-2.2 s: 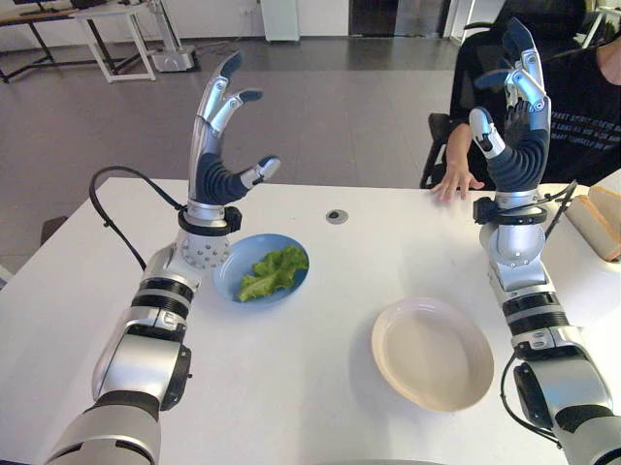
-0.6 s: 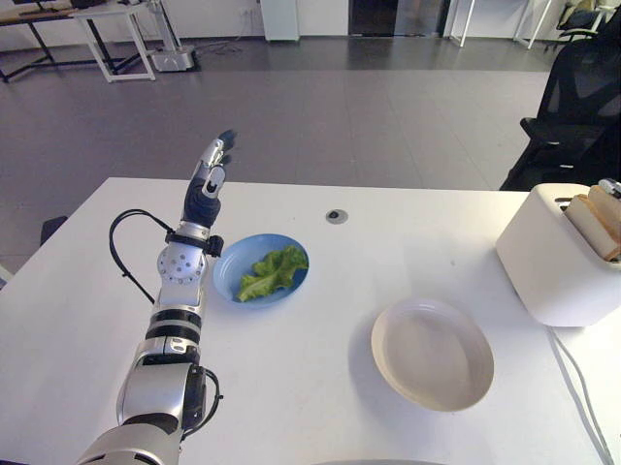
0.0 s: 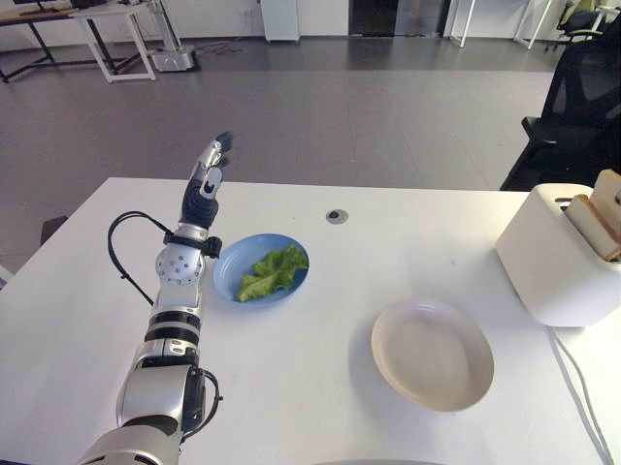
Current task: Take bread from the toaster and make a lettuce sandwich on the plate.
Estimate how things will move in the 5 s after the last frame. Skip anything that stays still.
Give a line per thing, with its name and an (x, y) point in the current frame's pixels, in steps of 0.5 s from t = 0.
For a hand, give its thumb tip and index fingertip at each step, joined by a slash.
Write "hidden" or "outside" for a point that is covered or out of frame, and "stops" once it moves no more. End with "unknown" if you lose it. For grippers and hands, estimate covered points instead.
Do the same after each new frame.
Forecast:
white bread slice: (615, 201) (514, 180) (480, 247) (446, 313) (430, 353) stops
green lettuce leaf: (274, 272) (274, 272) (274, 272) (274, 272) (274, 272) (274, 272) (274, 272) (274, 272) (280, 269) (317, 274) (398, 307)
left robot hand: (218, 170)/(230, 135) (214, 171)/(227, 136) (215, 170)/(227, 135) (215, 170)/(228, 135) (219, 173)/(229, 138) (254, 223)/(247, 186) (274, 263)/(258, 226) (271, 285)/(258, 252) (269, 279)/(266, 255) (294, 271)/(303, 255) (368, 298)/(381, 283)
right robot hand: outside (527, 153)/(540, 135) (484, 219)/(482, 198) (441, 285)/(425, 261) (456, 249)/(421, 233) (494, 207)/(440, 177) (518, 181)/(452, 144) (520, 180)/(454, 144) (521, 179)/(454, 143) (525, 174)/(461, 141) (540, 164)/(478, 133)

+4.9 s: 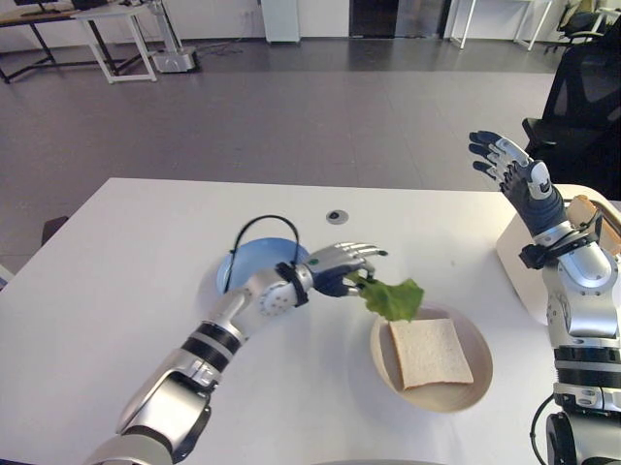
white bread slice: (591, 232) (591, 232) (591, 232) (591, 232) (592, 226) (551, 252) (499, 286) (447, 320) (439, 336) stops
green lettuce leaf: (389, 296) (432, 351) stops
left robot hand: (360, 289)/(372, 274) (400, 335)/(416, 321) (415, 333)/(436, 286) (379, 280)/(387, 229) (368, 267)/(372, 217) (365, 265)/(369, 216) (362, 263)/(365, 215) (358, 261)/(362, 214) (374, 281)/(390, 233) (400, 332)/(442, 291) (416, 369)/(467, 341)
right robot hand: (537, 164)/(476, 134) (552, 163)/(483, 129) (546, 160)/(543, 103) (555, 192)/(596, 157) (577, 217)/(603, 195) (541, 242)/(547, 223) (490, 268)/(479, 252) (440, 294)/(410, 280) (427, 311)/(401, 298) stops

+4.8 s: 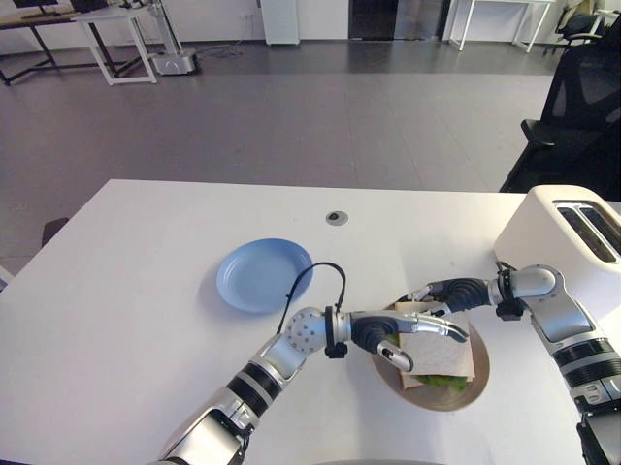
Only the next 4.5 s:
white bread slice: (430, 353) (433, 349) (434, 342) (422, 330) (403, 311) (395, 284) (387, 256) (382, 241) stops
white bread slice: (436, 339) (438, 336) (436, 330) (422, 318) (402, 296) (395, 270) (387, 243) (382, 228) stops
green lettuce leaf: (426, 354) (429, 351) (429, 343) (415, 330) (393, 309) (387, 282) (381, 255) (376, 240) stops
beige plate: (429, 354) (433, 352) (434, 344) (421, 332) (401, 311) (393, 283) (385, 256) (380, 240) stops
left robot hand: (409, 367)/(466, 339) (425, 372)/(469, 343) (434, 351)/(467, 336) (423, 306)/(441, 302) (396, 277)/(401, 269) (379, 285)/(384, 278) (361, 292)/(366, 287) (364, 230)/(378, 195) (275, 208)/(307, 198) (281, 216)/(312, 204)
right robot hand: (423, 316)/(399, 301) (427, 314)/(406, 300) (442, 241)/(410, 237) (441, 209)/(412, 208) (417, 276)/(410, 263) (411, 285)/(404, 275) (406, 294)/(398, 288) (396, 252)/(376, 232) (445, 229)/(420, 208) (439, 236)/(411, 217)

